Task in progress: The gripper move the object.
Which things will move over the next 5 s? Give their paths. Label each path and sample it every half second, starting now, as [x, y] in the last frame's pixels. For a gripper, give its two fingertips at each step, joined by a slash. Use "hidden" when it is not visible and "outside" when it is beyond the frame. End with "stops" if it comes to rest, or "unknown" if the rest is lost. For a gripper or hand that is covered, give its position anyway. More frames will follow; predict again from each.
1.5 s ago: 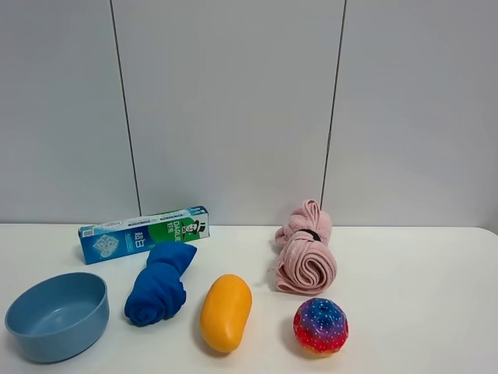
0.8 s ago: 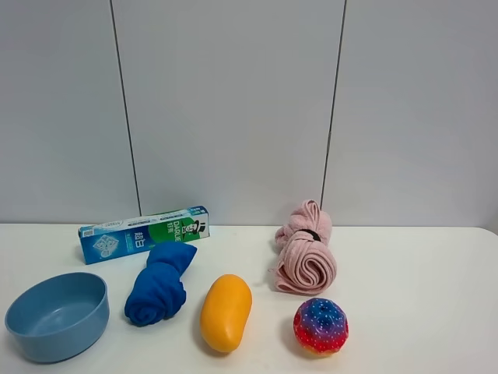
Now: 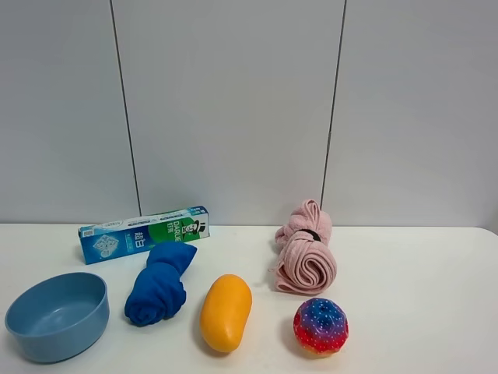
rolled pink towel with black band: [305, 249] [305, 249] [305, 249] [305, 249] [305, 249] [305, 249] [305, 249] [306, 249] [307, 249] [311, 244] [310, 215]
black robot gripper: outside outside outside outside [273, 112]/[345, 121] [286, 203]/[358, 204] [302, 228]/[368, 232] [290, 244]/[348, 250] [290, 246]/[335, 250] [301, 240]/[322, 242] [299, 210]/[320, 209]

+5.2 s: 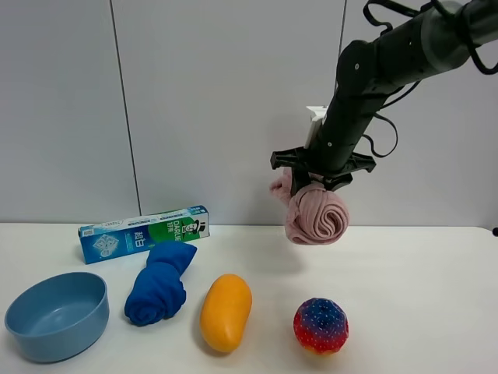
rolled pink towel with black band: [310, 203] [312, 193] [310, 190] [270, 135] [228, 100] [202, 116] [207, 162] [211, 199] [214, 225] [221, 224] [228, 222]
black robot gripper: [298, 198]/[319, 196] [297, 188]/[318, 187] [295, 185]/[316, 185] [255, 144]/[272, 140] [215, 119]/[229, 114] [194, 137]/[205, 131] [204, 180]/[212, 172] [207, 214]/[214, 206] [214, 238]/[219, 230] [222, 237]/[226, 229] [230, 235]/[233, 227]

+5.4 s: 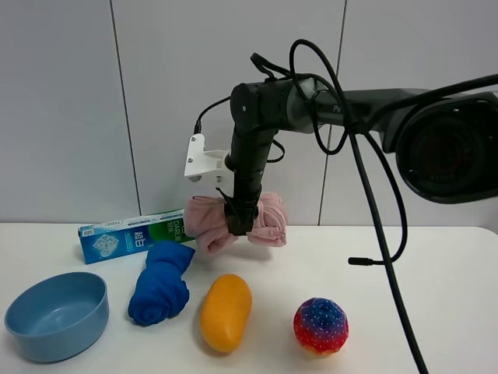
rolled pink towel with black band: [236, 222] [232, 225] [232, 238] stops
black robot gripper: [237, 235]/[239, 227] [232, 238]/[235, 229] [223, 229]/[232, 216] [228, 81]/[239, 70] [315, 43]/[317, 33] [378, 84]/[373, 75] outside outside outside outside outside

